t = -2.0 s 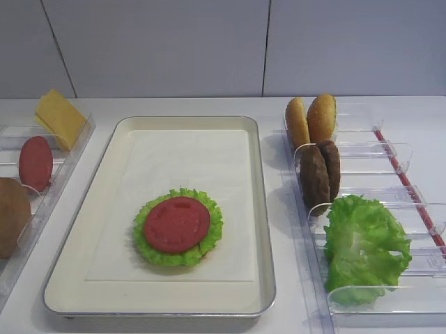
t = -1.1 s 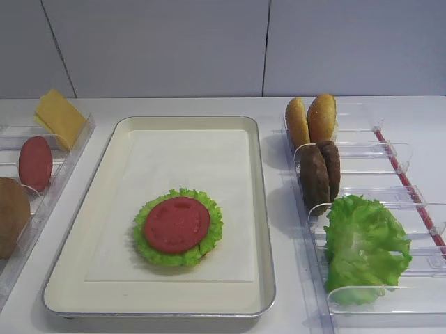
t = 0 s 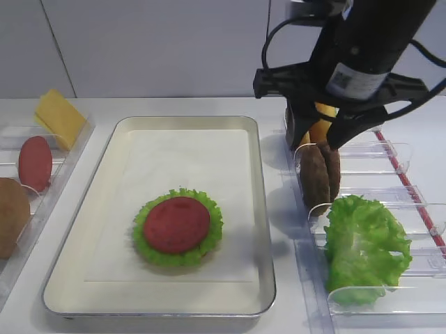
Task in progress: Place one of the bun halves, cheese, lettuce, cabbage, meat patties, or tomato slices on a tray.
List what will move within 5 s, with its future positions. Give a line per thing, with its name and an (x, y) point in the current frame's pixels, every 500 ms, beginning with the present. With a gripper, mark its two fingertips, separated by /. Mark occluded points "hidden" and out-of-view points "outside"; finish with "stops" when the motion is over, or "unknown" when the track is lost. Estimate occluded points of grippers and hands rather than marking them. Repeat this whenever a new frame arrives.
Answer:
brown meat patty: (314, 180) (314, 180) (314, 180) (314, 180) (310, 171) (303, 159) (297, 146) (249, 162) (195, 184) (172, 195) (170, 198)
robot's right gripper: (294, 144)/(327, 145) (298, 157)/(331, 155) (295, 166)/(327, 164) (293, 176)/(323, 174) (306, 172)/(321, 170) (306, 159)/(316, 158) (301, 131)/(312, 131) (198, 122)/(209, 125) (160, 159)/(168, 165) (186, 181)/(193, 188) (179, 201)/(186, 207)

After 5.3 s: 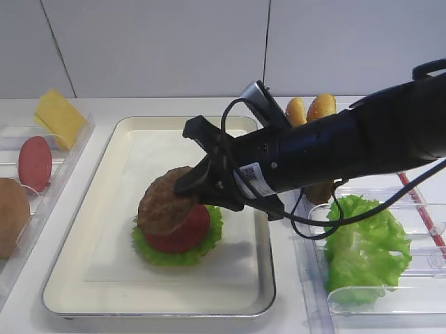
brown meat patty: (169, 200) (163, 204) (165, 207) (167, 209) (169, 212) (172, 212) (173, 214) (174, 216) stops
robot's right gripper: (177, 188)/(184, 194) (170, 191)/(177, 196) (172, 194)/(179, 199) (177, 197)/(184, 202) (179, 202)/(186, 207) (181, 198)/(194, 207) (179, 197)/(197, 209) (180, 199)/(198, 211) (182, 205)/(201, 217) (189, 195)/(209, 205) (208, 171)/(229, 179)

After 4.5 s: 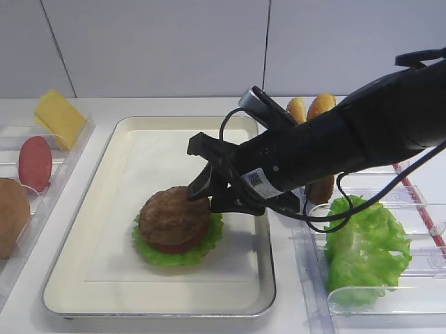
robot's right gripper: (189, 195)/(209, 205) (207, 173)/(228, 181) (277, 178)/(303, 180) (430, 199)/outside outside outside stops

